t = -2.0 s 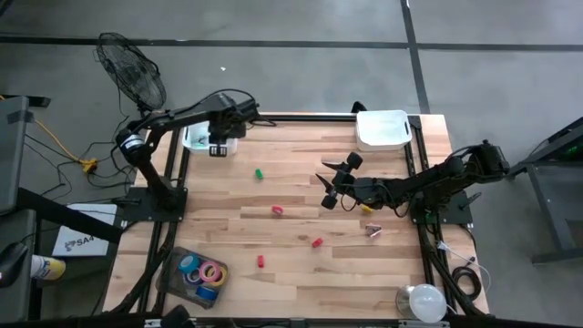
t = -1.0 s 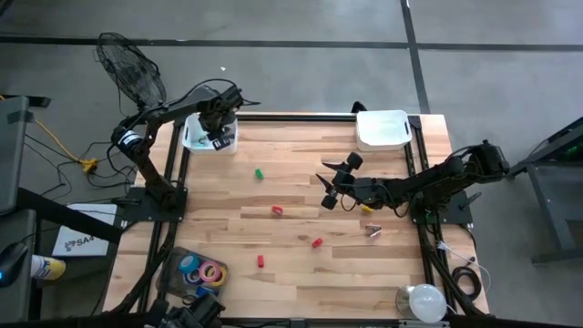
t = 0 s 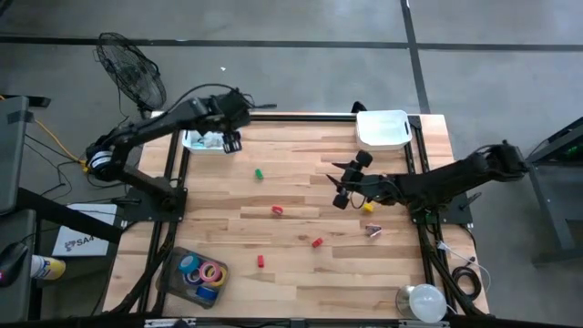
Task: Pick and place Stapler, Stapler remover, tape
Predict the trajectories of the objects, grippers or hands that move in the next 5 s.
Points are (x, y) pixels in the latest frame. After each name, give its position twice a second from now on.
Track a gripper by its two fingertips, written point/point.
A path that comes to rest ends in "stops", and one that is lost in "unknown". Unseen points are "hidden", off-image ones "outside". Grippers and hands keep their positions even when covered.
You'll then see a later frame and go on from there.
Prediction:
small metal staple remover: (373, 231) (373, 231) (373, 231) (373, 231) (373, 231) (373, 231) hidden hidden hidden hidden (314, 180)
robot's left gripper: (233, 118)/(236, 130) (261, 130)/(263, 144) (275, 146)/(276, 160) (278, 153)/(278, 166) (277, 154)/(277, 167) (277, 154)/(277, 168) (277, 155)/(277, 168) (277, 155)/(277, 168) (277, 155)/(277, 168) (279, 154)/(279, 168) (302, 162)/(299, 176)
robot's right gripper: (326, 174)/(332, 164) (354, 193)/(357, 183) (369, 219)/(370, 209) (382, 232)/(382, 222) (382, 236)/(382, 225) (382, 236)/(380, 223) (378, 233)/(376, 220) (377, 230)/(375, 221) (374, 227)/(374, 223) (334, 215)/(334, 210) (311, 187)/(312, 181)

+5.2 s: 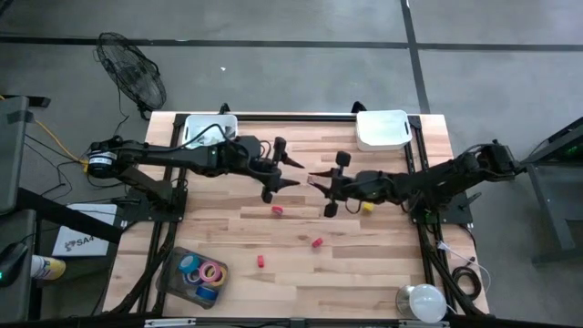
small metal staple remover: (314, 180) (312, 179) (312, 177) (309, 174) (306, 172) (306, 172) (306, 172) (304, 169) (302, 167) hidden hidden
robot's left gripper: (304, 167)/(300, 181) (306, 166)/(302, 181) (307, 166)/(304, 181) (308, 164)/(305, 179) (308, 164)/(305, 179) (307, 167)/(305, 176) (307, 169)/(305, 175) (307, 169)/(305, 175) (305, 162)/(304, 168) (277, 132)/(279, 137) (242, 117)/(245, 121)
robot's right gripper: (308, 180)/(309, 175) (306, 177)/(308, 171) (306, 175)/(307, 170) (302, 174)/(303, 168) (299, 171)/(301, 166) (299, 172)/(301, 167) (299, 172)/(301, 167) (299, 173)/(301, 166) (300, 172)/(304, 160) (305, 172)/(309, 160) (306, 170)/(310, 159)

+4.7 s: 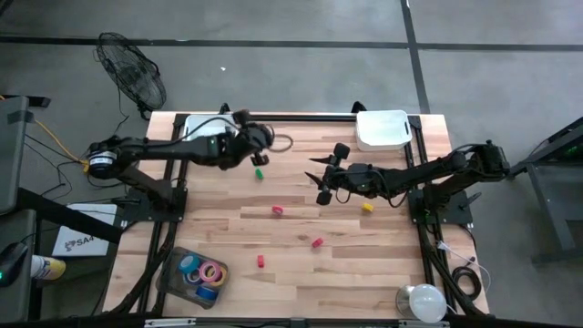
robot's left gripper: (263, 124)/(265, 129) (236, 119)/(238, 123) (225, 128)/(229, 132) (224, 127)/(230, 134) (223, 126)/(232, 136) (229, 120)/(238, 131) (239, 123)/(247, 136) (247, 127)/(253, 141) (241, 130)/(247, 145) (229, 134)/(236, 148) (232, 141)/(236, 157)
robot's right gripper: (305, 171)/(309, 160) (305, 171)/(310, 160) (305, 171)/(309, 160) (305, 171)/(309, 160) (306, 172)/(310, 160) (311, 168)/(316, 157) (331, 177)/(335, 166) (357, 193)/(361, 183) (370, 202)/(374, 192) (370, 208)/(374, 198) (369, 215)/(374, 205)

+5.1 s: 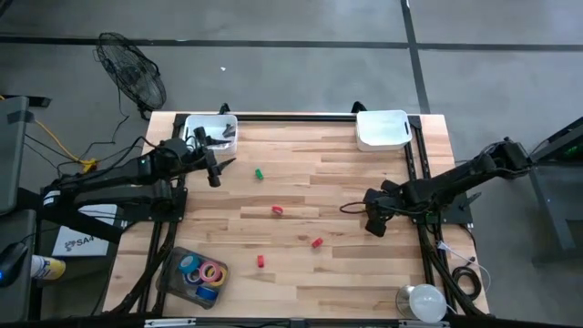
robot's right gripper: (369, 215)/(373, 206) (366, 213)/(369, 204) (365, 211)/(366, 208) (361, 201)/(363, 198) (363, 160)/(365, 158) (375, 139)/(379, 137) (373, 130)/(376, 129) (374, 127)/(378, 126) (371, 128)/(380, 125) (357, 129)/(365, 125) (332, 154)/(336, 146)

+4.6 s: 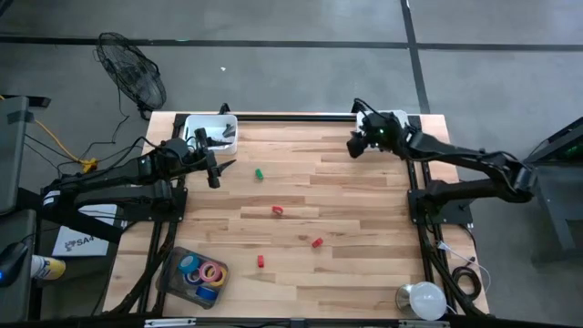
small red block: (317, 242) (317, 242) (317, 242) (317, 242) (317, 242) (317, 242) (317, 242) (316, 239) (312, 220) hidden hidden
robot's right gripper: (352, 132)/(359, 127) (329, 161)/(332, 152) (320, 194)/(321, 183) (318, 229)/(315, 218) (321, 242)/(317, 231) (321, 246)/(316, 236) (319, 247)/(315, 238) (318, 246)/(317, 242) (311, 224)/(311, 221) (340, 173)/(343, 170) (366, 142)/(369, 141)

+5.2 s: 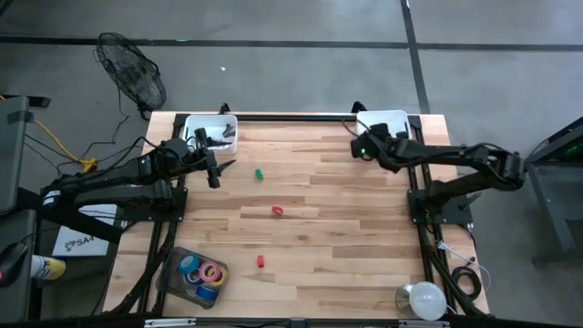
white plastic bin: (383, 130) (383, 130) (384, 132) (386, 142) stops
robot's left gripper: (232, 143)/(236, 159) (232, 143)/(236, 159) (232, 143)/(236, 159) (232, 143)/(236, 159) (232, 143)/(236, 159) (232, 143)/(236, 159) (232, 143)/(236, 159) (232, 143)/(236, 159) (232, 142)/(237, 158) (233, 150)/(237, 165) (249, 180)/(244, 194)
robot's right gripper: (372, 136)/(376, 135) (373, 130)/(377, 130) (368, 134)/(375, 134) (367, 132)/(377, 131) (365, 125)/(375, 125) (344, 132)/(353, 128) (338, 157)/(345, 149) (339, 179)/(346, 170) (337, 194)/(343, 184) stops

